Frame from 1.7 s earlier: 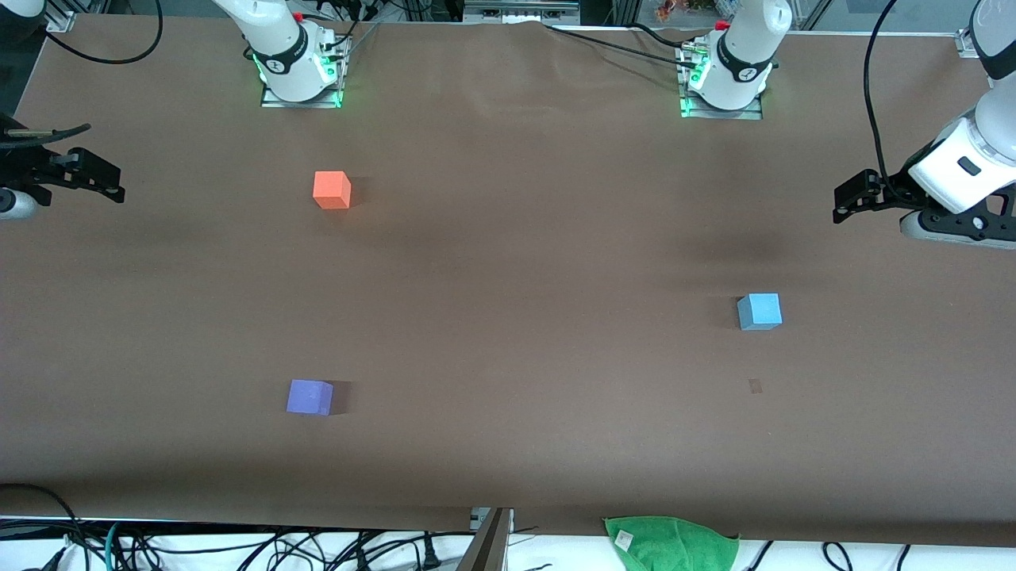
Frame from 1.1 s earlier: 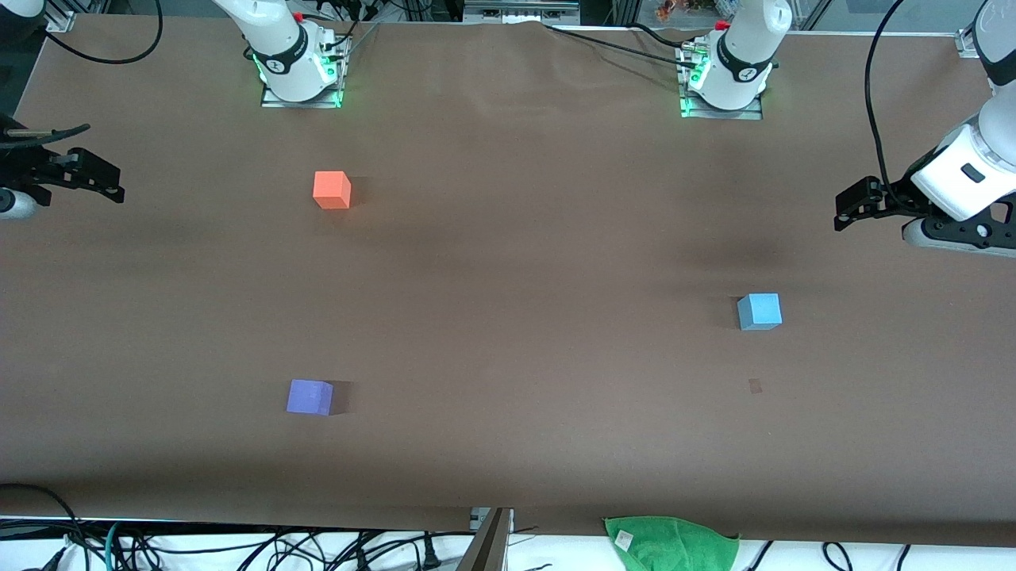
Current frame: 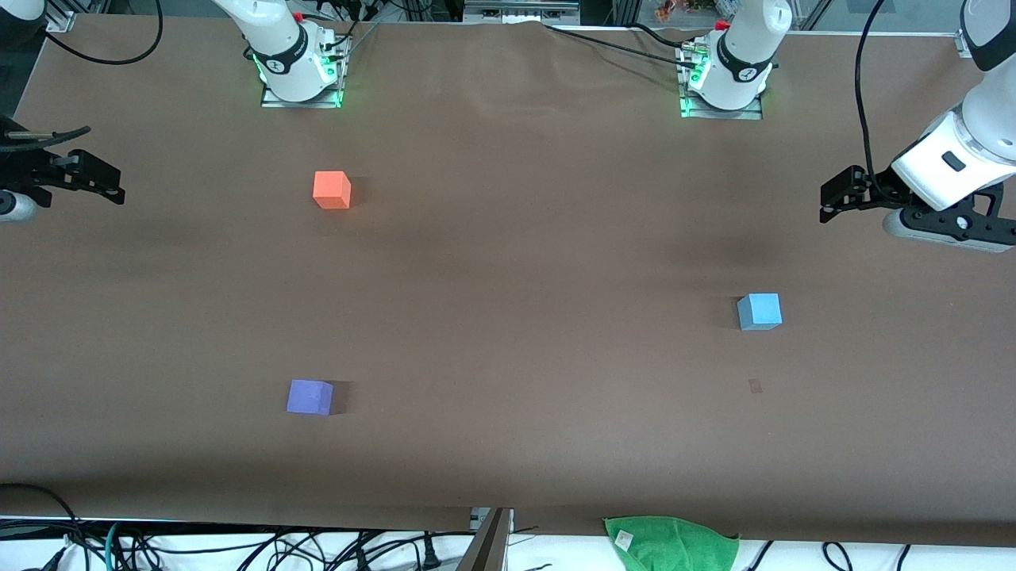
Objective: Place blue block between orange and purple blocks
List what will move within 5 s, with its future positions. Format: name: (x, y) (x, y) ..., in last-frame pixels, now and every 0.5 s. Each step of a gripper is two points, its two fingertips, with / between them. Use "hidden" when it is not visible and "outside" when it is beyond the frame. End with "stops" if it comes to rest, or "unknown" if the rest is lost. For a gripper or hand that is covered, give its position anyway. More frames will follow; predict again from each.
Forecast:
robot's left gripper: (824, 217)/(888, 227) (825, 218)/(888, 228) (834, 220)/(899, 229) (810, 253)/(868, 262) (771, 298)/(821, 306) (750, 307)/(793, 312) (742, 309)/(779, 314) (743, 320)/(769, 323) (638, 292)/(666, 297) (513, 257)/(539, 261) (500, 272)/(524, 273)

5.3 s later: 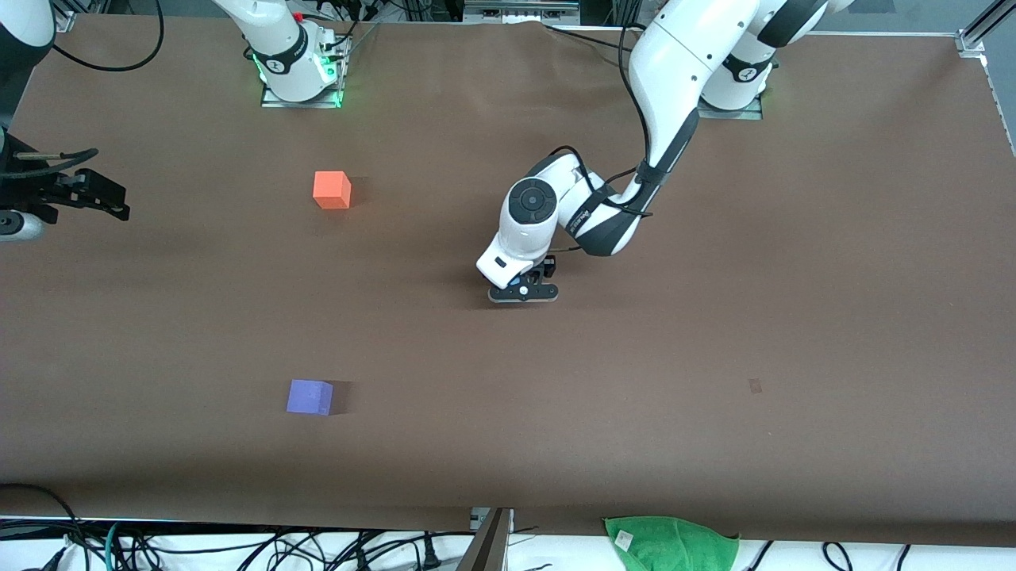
light blue block: hidden (514, 281) (514, 281) (514, 281) (514, 281) (514, 281) (514, 281) (514, 281) (513, 284) (465, 301) (351, 319)
robot's left gripper: (498, 278)/(530, 277) (509, 256)/(556, 254) (629, 246)/(687, 249) (777, 253)/(843, 259) (871, 190)/(938, 200) (860, 193)/(925, 205) (870, 192)/(935, 202) (896, 182)/(962, 190) (887, 187)/(952, 196) stops
robot's right gripper: (58, 217)/(124, 214) (73, 227)/(136, 224) (131, 255)/(190, 248) (271, 282)/(323, 281) (402, 290)/(449, 291) (464, 286)/(508, 284) (489, 285)/(532, 283) (493, 286)/(534, 283) (502, 286)/(530, 284) (471, 300)/(498, 300) (327, 317)/(355, 317)

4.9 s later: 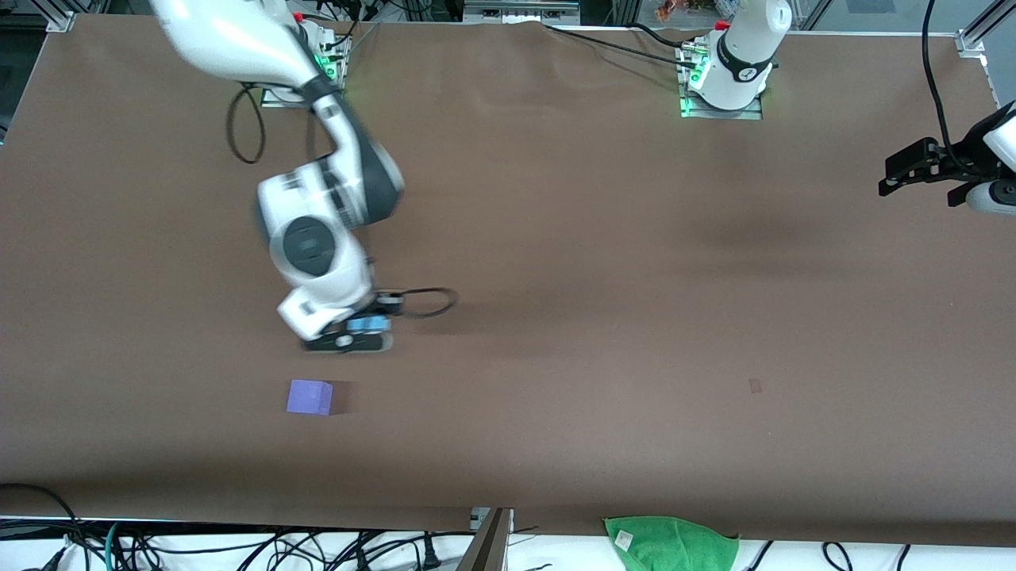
light blue block: (368, 322) (297, 306) (315, 291) stops
robot's right gripper: (359, 314)/(388, 314) (285, 306)/(311, 309) (302, 291)/(327, 293) (307, 289)/(330, 291) (277, 293)/(320, 292) (205, 278)/(257, 274) (149, 253)/(206, 247) (126, 233)/(185, 229) (88, 213)/(152, 209) (59, 177)/(124, 175) (72, 182)/(137, 179)

